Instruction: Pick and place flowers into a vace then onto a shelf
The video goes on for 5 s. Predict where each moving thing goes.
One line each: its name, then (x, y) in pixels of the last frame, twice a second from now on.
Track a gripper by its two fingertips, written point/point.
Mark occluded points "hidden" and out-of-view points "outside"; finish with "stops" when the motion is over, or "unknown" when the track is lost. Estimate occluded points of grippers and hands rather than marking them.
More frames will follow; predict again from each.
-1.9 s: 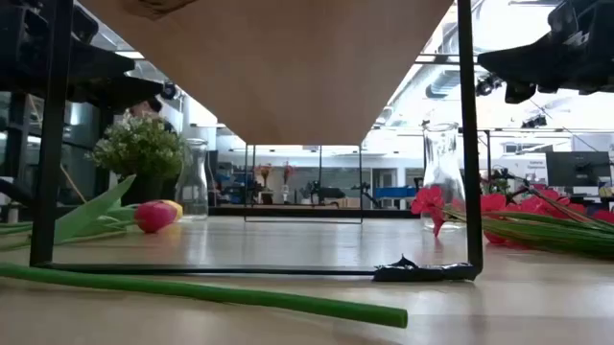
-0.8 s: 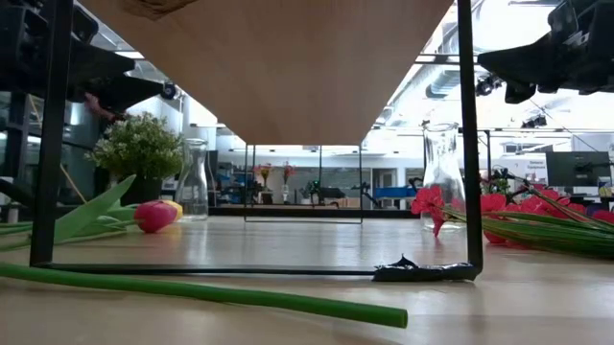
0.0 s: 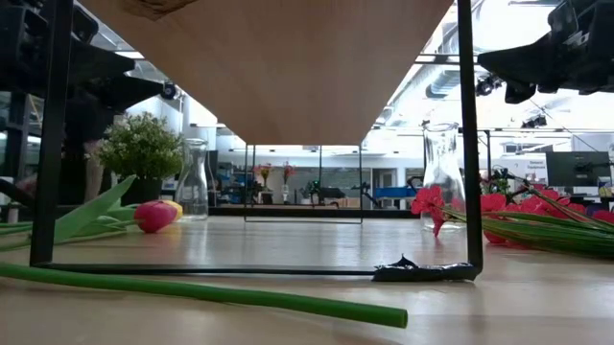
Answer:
robot's left gripper: (168, 76)/(135, 49) (168, 76)/(135, 49) (167, 43)/outside outside outside outside outside outside outside outside outside
robot's right gripper: (479, 62)/(479, 62) (479, 62)/(479, 62) (483, 40)/(483, 40) outside outside outside outside outside outside outside outside

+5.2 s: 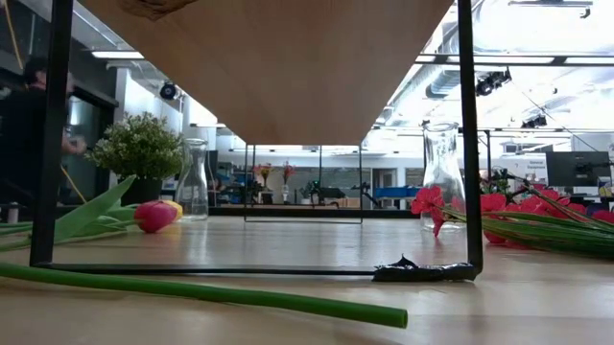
robot's left gripper: outside (112, 14)/outside (85, 51)/(122, 32) (74, 124)/(113, 121) (83, 155)/(122, 154) (91, 168)/(132, 165) (99, 199)/(141, 201) (87, 211)/(129, 217) (95, 215)/(113, 217) (89, 213)/(94, 213) (102, 161)/(106, 162)

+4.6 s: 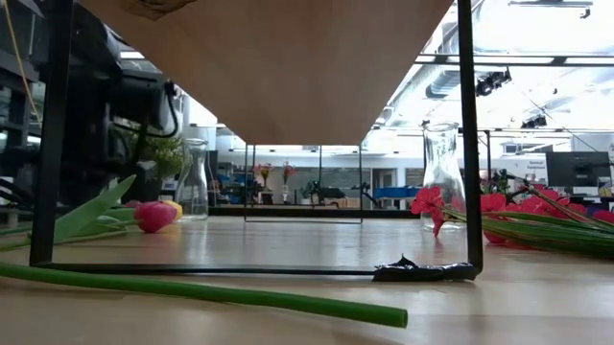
pink tulip: (86, 216) hidden hidden hidden hidden hidden hidden hidden hidden hidden (221, 65)
robot's left gripper: (84, 207)/(89, 208) (107, 149)/(112, 149) (155, 85)/(158, 84) outside outside outside outside outside outside (224, 15)/(225, 13) (233, 35)/(235, 33)

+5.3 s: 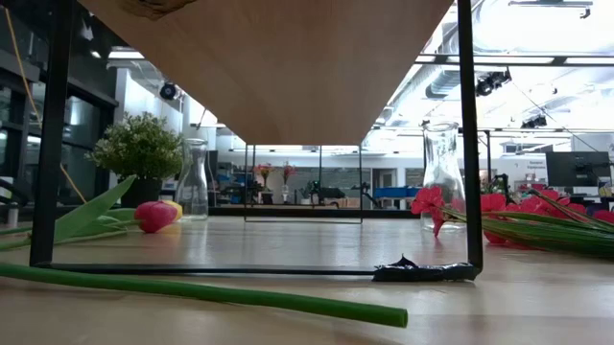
pink tulip: (220, 67) (216, 77) (212, 88) (206, 104) (205, 109) (207, 113) (205, 134) stops
robot's left gripper: (231, 38)/(232, 36) (230, 46)/(231, 44) (219, 60)/(221, 57) (212, 70)/(215, 66) (216, 73)/(219, 66) (220, 78)/(222, 70) (219, 107)/(225, 93) (218, 103)/(224, 88) (208, 118)/(219, 96) (196, 120)/(208, 96) (177, 119)/(189, 95)

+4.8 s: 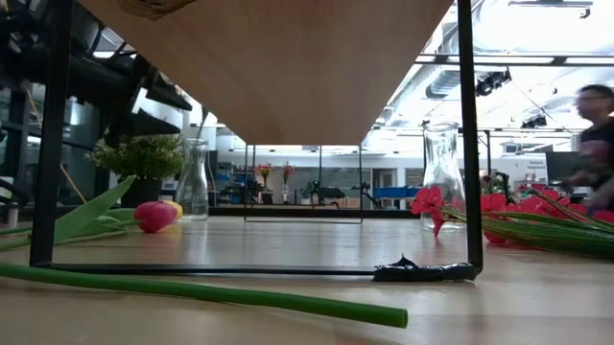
robot's left gripper: (184, 121)/(197, 97) (178, 100)/(183, 71) (175, 48)/(164, 6) outside outside outside outside (93, 21)/outside (58, 62)/(88, 48) (56, 145)/(89, 137) (65, 168)/(102, 161)

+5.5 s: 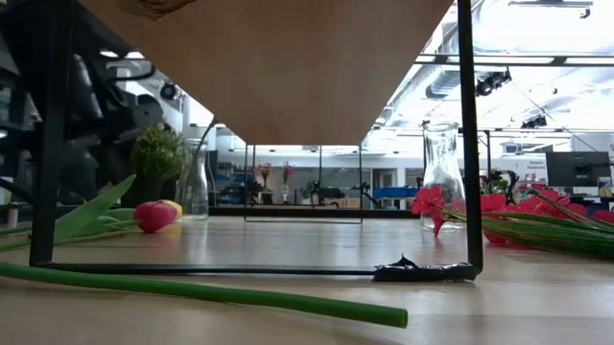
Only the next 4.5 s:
yellow tulip: (113, 219) (113, 219) (113, 219) (113, 219) (112, 217) (113, 192) (116, 132) (113, 58) hidden hidden
long green flower stem: (203, 292) (203, 292) (203, 292) (203, 292) (203, 292) (208, 291) (220, 287) (224, 286) stops
robot's left gripper: (100, 189)/(135, 184) (97, 214)/(132, 209) (98, 214)/(129, 210) (97, 215)/(128, 211) (94, 216)/(104, 215) (121, 197)/(126, 196) (126, 137)/(132, 136) (146, 61)/(150, 61) (180, 10)/(184, 9) outside

